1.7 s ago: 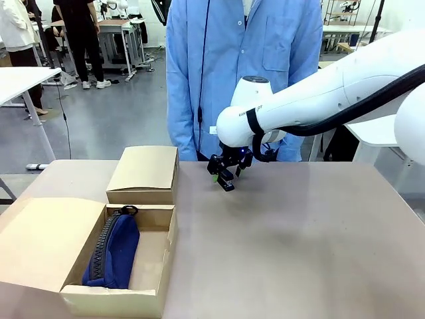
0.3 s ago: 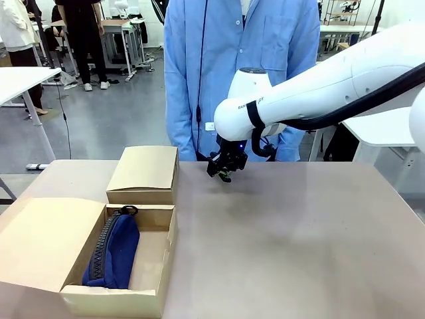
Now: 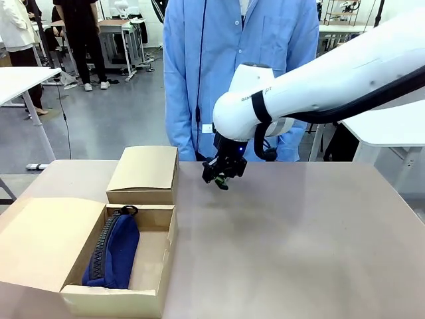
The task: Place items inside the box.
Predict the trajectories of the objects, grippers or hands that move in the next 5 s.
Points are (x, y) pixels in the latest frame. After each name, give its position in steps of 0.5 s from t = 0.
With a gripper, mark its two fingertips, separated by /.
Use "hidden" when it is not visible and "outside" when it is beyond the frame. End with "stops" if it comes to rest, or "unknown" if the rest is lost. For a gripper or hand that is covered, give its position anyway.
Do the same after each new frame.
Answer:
black stapler: (220, 177) (220, 189) (220, 200) (190, 216) (141, 235) (130, 239) (128, 244) (121, 266) (135, 265) (148, 258) (149, 256)
robot's right gripper: (221, 188)/(221, 188) (226, 215)/(226, 215) (222, 213)/(222, 213) (199, 222)/(199, 222) (142, 251)/(142, 251) (135, 251)/(135, 251) (157, 256)/(121, 253) (157, 253)/(117, 250) (157, 251)/(117, 248) (164, 229)/(125, 215) (221, 234)/(182, 209)

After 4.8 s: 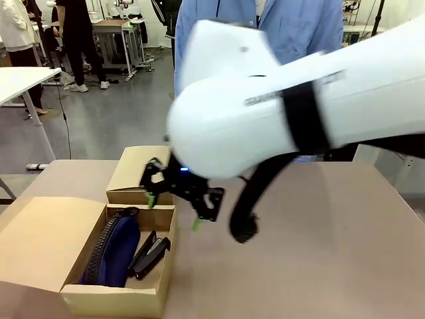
robot's left gripper: outside outside outside outside outside outside outside outside outside outside (24, 124)/(23, 110)
robot's right gripper: (194, 228)/(156, 208) (254, 241)/(217, 211) (254, 241)/(217, 211) (254, 241)/(217, 211) (268, 244)/(233, 211) (339, 196)/(320, 156) outside (424, 215)/outside stops

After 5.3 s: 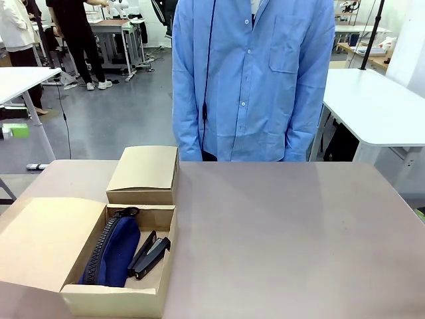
cardboard box with hinged lid: (91, 256) (91, 256) (91, 256) (91, 256) (91, 256) (90, 251) (91, 243) (96, 240) (113, 245) (120, 253) (124, 261)
robot's left gripper: (29, 138)/(27, 117) outside outside outside (15, 254)/(31, 224) (14, 242)/(32, 212) (18, 215)/(32, 184) (47, 204)/(64, 172) (87, 197)/(99, 172) (113, 217)/(126, 192) (134, 235)/(144, 209)

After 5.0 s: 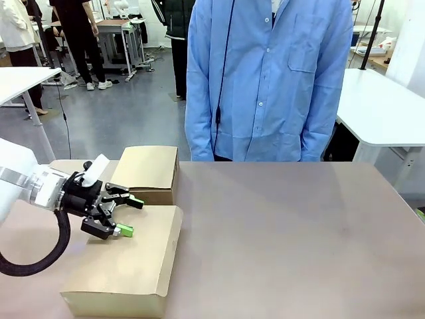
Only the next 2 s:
robot's left gripper: (134, 235)/(144, 209) (137, 221)/(144, 198) (53, 167)/(63, 170) (13, 164)/(33, 180) (19, 165)/(37, 177)

